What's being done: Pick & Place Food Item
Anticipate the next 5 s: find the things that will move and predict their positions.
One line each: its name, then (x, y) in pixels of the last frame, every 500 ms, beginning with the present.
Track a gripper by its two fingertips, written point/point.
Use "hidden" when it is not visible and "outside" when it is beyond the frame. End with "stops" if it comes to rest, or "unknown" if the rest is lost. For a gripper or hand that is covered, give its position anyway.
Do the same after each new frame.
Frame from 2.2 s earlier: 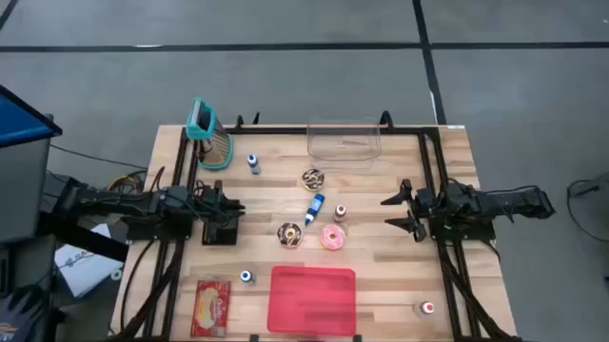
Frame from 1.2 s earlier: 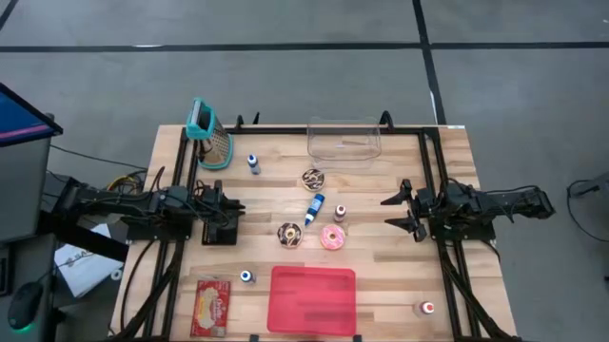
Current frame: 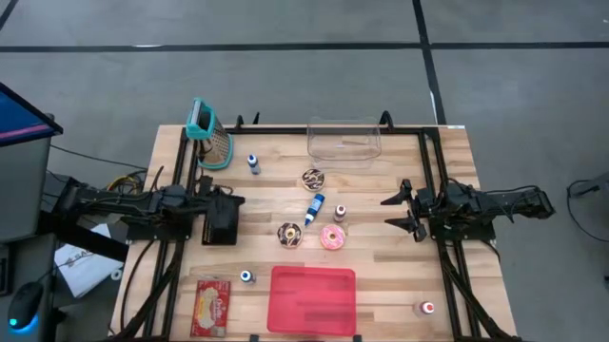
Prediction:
robot's left gripper: (245, 199)/(245, 201) (236, 211)/(232, 212) (206, 170)/(202, 173) (232, 175)/(230, 178) (231, 173)/(228, 176) (228, 171)/(225, 174) stops
robot's right gripper: (384, 220)/(380, 205) (384, 220)/(380, 205) (392, 209)/(386, 196) (414, 173)/(402, 171) (432, 185)/(413, 185) (399, 275)/(392, 268) (426, 303)/(434, 288) (415, 312)/(428, 300) (422, 309)/(435, 297) (427, 314)/(439, 300) (426, 315)/(437, 301)

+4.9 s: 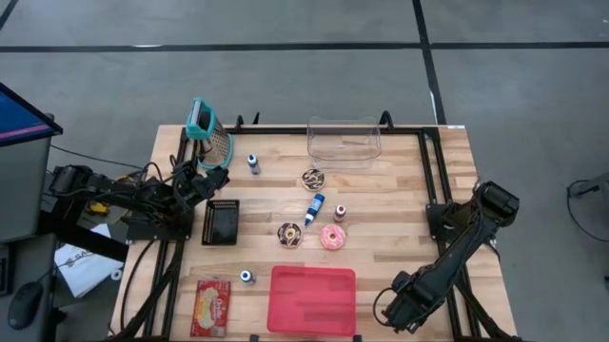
red food coloring bottle: hidden hidden hidden hidden (431, 306) hidden hidden hidden hidden (336, 179) (344, 139)
robot's right gripper: (426, 315)/(437, 301) (425, 311)/(431, 304) (430, 306)/(432, 305) (424, 296)/(427, 292) (433, 305)/(443, 292) (439, 311)/(448, 298) (435, 311)/(444, 299) (437, 309)/(441, 303) (413, 295)/(417, 291) (351, 206)/(356, 204) (347, 140)/(351, 139)

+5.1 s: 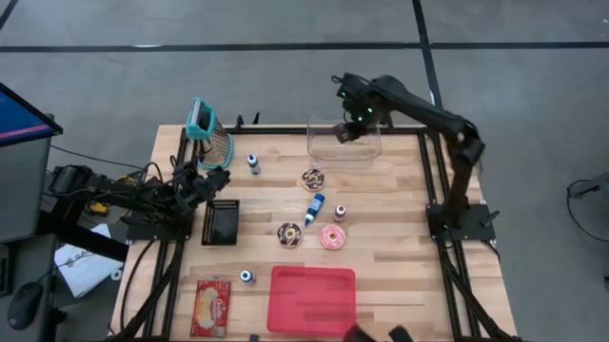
red food coloring bottle: (346, 129) (357, 135) (360, 136) (359, 134) hidden hidden (359, 134) stops
robot's right gripper: (351, 140)/(356, 139) (360, 140)/(364, 138) (363, 139)/(368, 137) (362, 139)/(369, 135) (358, 133)/(364, 129) (341, 194)/(345, 187) (337, 207)/(346, 201) (336, 208)/(346, 201) (339, 213)/(348, 206) (340, 211)/(346, 207) (346, 207)/(350, 204)

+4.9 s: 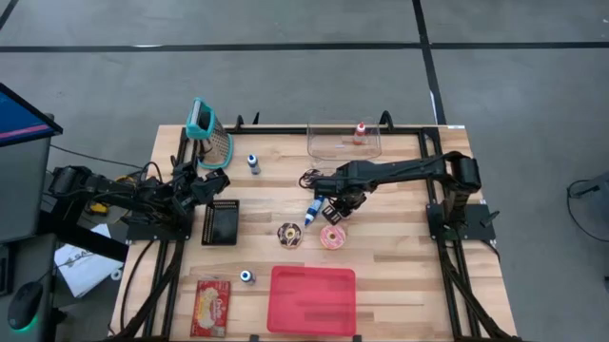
dark pink food coloring bottle: (342, 213) (346, 177) (360, 142) (358, 142) (361, 141) (360, 143) hidden hidden hidden hidden hidden
robot's left gripper: (227, 177)/(223, 180) (227, 176)/(224, 179) (227, 172)/(224, 174) (227, 170)/(224, 172) (227, 170)/(224, 172) (227, 170)/(224, 172) (227, 170)/(224, 172) (227, 170)/(224, 173) (233, 174)/(230, 176) (243, 164)/(246, 168) (247, 154)/(258, 162)
robot's right gripper: (347, 209)/(350, 206) (347, 168)/(352, 166) (366, 137)/(370, 135) (359, 138)/(363, 135) (362, 133)/(367, 131) (359, 139)/(363, 136) (359, 138)/(365, 136) (350, 139)/(355, 136) (315, 178)/(319, 173) (328, 171)/(333, 166) (337, 154)/(343, 150)

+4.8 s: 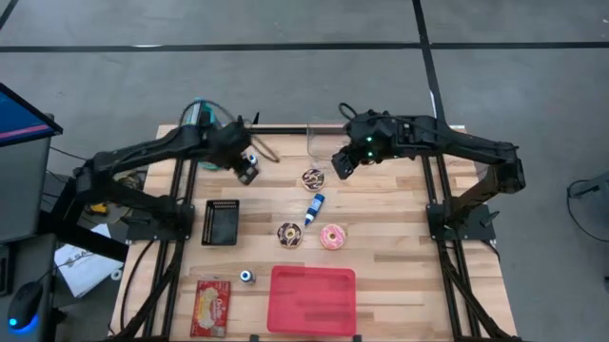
blue food coloring bottle: (253, 164) (253, 164) (253, 164) (253, 164) (253, 164) (254, 164) (254, 164) (254, 164) (255, 163) (258, 162) (273, 157)
robot's left gripper: (244, 159)/(251, 166) (248, 154)/(260, 163) (247, 155)/(259, 162) (248, 156)/(260, 163) (249, 155)/(258, 161) (249, 154)/(259, 160) (248, 162)/(257, 167) (252, 159)/(261, 164) (253, 159)/(260, 163) (254, 158)/(260, 161) (268, 154)/(274, 157)
robot's right gripper: (334, 157)/(340, 153) (338, 152)/(344, 148) (338, 153)/(344, 148) (338, 153)/(344, 148) (338, 153)/(344, 149) (338, 154)/(344, 150) (344, 146)/(350, 142) stops

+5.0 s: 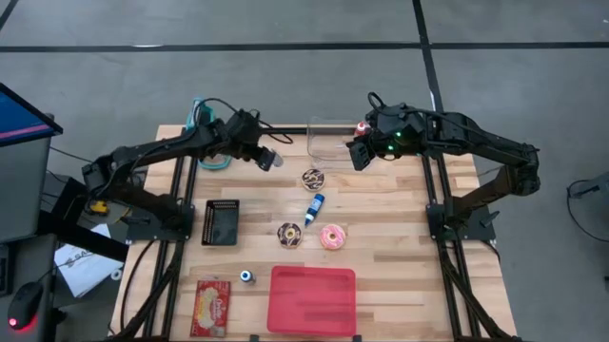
blue food coloring bottle: (273, 157) (305, 145) (320, 143) (323, 146) (330, 149) stops
robot's left gripper: (268, 154)/(274, 157) (301, 140)/(306, 145) (318, 137)/(321, 143) (319, 141)/(320, 143) (314, 126)/(317, 129) (279, 163)/(281, 175) (255, 200)/(256, 213) (255, 210)/(257, 223) stops
robot's right gripper: (348, 144)/(353, 140) (361, 144)/(367, 140) (377, 139)/(383, 136) (384, 136)/(391, 133) (382, 140)/(388, 136) (360, 191)/(363, 183) (333, 215)/(330, 208) (313, 217)/(309, 211) stops

